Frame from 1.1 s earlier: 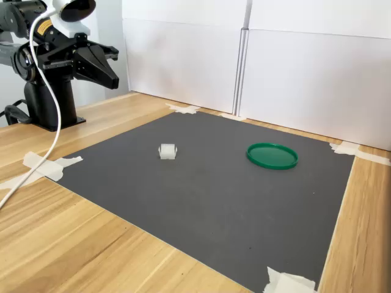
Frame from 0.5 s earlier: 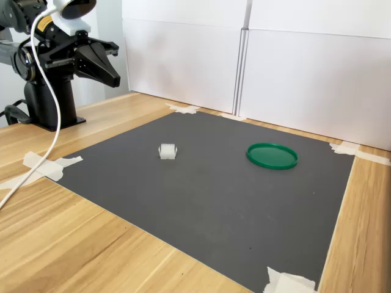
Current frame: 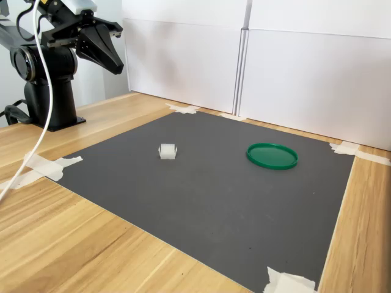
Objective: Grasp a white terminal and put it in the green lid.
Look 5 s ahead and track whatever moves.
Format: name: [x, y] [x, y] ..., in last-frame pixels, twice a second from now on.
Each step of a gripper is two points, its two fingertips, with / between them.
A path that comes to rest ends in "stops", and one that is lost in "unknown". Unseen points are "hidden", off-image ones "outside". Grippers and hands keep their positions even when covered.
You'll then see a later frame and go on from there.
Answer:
gripper: [121, 72]/[121, 72] [128, 74]/[128, 74] [150, 67]/[150, 67] [151, 95]/[151, 95] [157, 83]/[159, 87] [147, 84]/[150, 97] [162, 101]/[162, 116] [165, 120]/[166, 135] [165, 138]/[166, 156] [164, 147]/[166, 162] [166, 153]/[166, 157]

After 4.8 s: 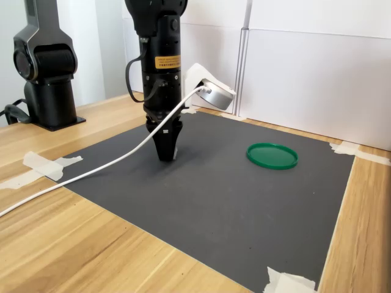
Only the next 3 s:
white terminal: [168, 152] [173, 150] [260, 107] [265, 145] stops
gripper: [166, 152]/[166, 159] [170, 152]/[170, 155] [255, 111]/[259, 112] [263, 144]/[266, 146] [264, 140]/[283, 151] [265, 55]/[282, 44] outside

